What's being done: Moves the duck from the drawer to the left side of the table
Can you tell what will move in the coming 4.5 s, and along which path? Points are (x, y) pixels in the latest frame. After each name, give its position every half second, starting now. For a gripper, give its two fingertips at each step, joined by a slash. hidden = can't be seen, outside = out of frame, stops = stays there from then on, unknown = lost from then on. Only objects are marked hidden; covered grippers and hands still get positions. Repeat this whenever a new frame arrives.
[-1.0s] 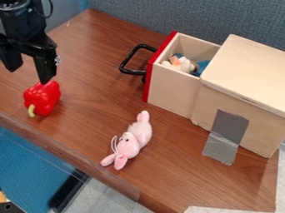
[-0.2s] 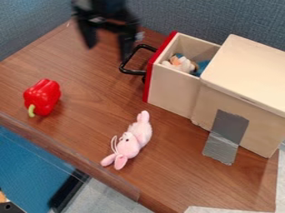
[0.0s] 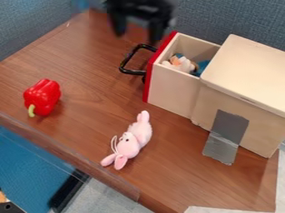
white plush duck: (179, 66) (179, 66) (179, 66) (180, 66) (180, 68) (179, 63) (167, 21) (101, 7) (51, 32) (40, 54)
black robot gripper: (119, 35)/(154, 43) (145, 49)/(177, 59) (162, 57)/(192, 68) (169, 63)/(197, 74) (171, 66)/(191, 74) (171, 59)/(182, 63) (160, 16)/(170, 17) outside (43, 25)/(53, 31) (32, 48)/(41, 53)

